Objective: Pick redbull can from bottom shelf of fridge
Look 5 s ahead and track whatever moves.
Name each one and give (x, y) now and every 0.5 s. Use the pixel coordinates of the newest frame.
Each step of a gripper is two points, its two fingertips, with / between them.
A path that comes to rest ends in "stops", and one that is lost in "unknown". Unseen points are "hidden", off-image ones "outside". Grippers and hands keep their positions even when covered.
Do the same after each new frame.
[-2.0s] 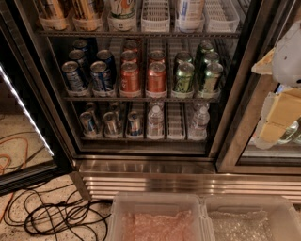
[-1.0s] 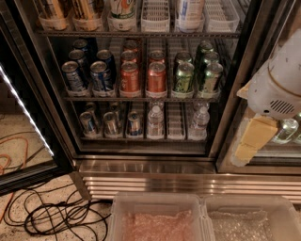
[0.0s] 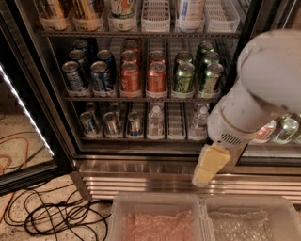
robot gripper with yellow fingers: (210, 122)/(198, 184) (197, 135)/(181, 190) (193, 140)/(177, 193) (180, 149)/(161, 199) (166, 159)/(146, 205) (158, 164)/(134, 204) (150, 169)/(123, 202) (150, 167)/(123, 198) (151, 159)/(124, 184) (151, 151)/(124, 170) (151, 147)/(124, 165)

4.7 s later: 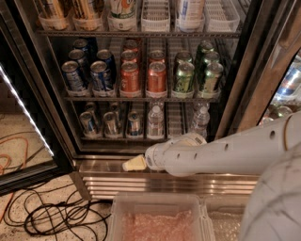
robot gripper with yellow fingers: (150, 148)/(124, 167) (151, 147)/(124, 165) (148, 144)/(120, 161) (145, 141)/(117, 157) (147, 138)/(119, 152) (149, 134)/(121, 147) (150, 131)/(122, 142) (149, 128)/(122, 137) (149, 126)/(122, 133) (148, 123)/(122, 129) (146, 122)/(123, 126)

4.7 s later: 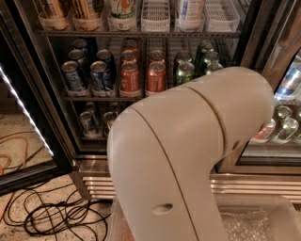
blue and silver Red Bull can: hidden hidden hidden hidden hidden hidden hidden (136, 124) (135, 124) (133, 125) (128, 130)
robot gripper with yellow fingers: (147, 122)/(122, 128) (145, 121)/(124, 126) (143, 121)/(126, 124) (141, 120)/(127, 123) (141, 121)/(128, 123) (141, 121)/(128, 124) (142, 122)/(129, 125) (142, 124)/(129, 128) (142, 125)/(128, 129) (139, 126)/(124, 130) (135, 130)/(119, 134)

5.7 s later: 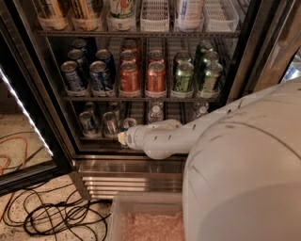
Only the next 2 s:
blue and silver Red Bull can: (129, 133) (140, 147) (159, 173) (157, 177) (150, 187)
robot gripper with yellow fingers: (135, 133)/(120, 137) (147, 145)/(132, 148) (165, 171)/(150, 170) (163, 175)/(147, 174) (157, 185)/(141, 182)

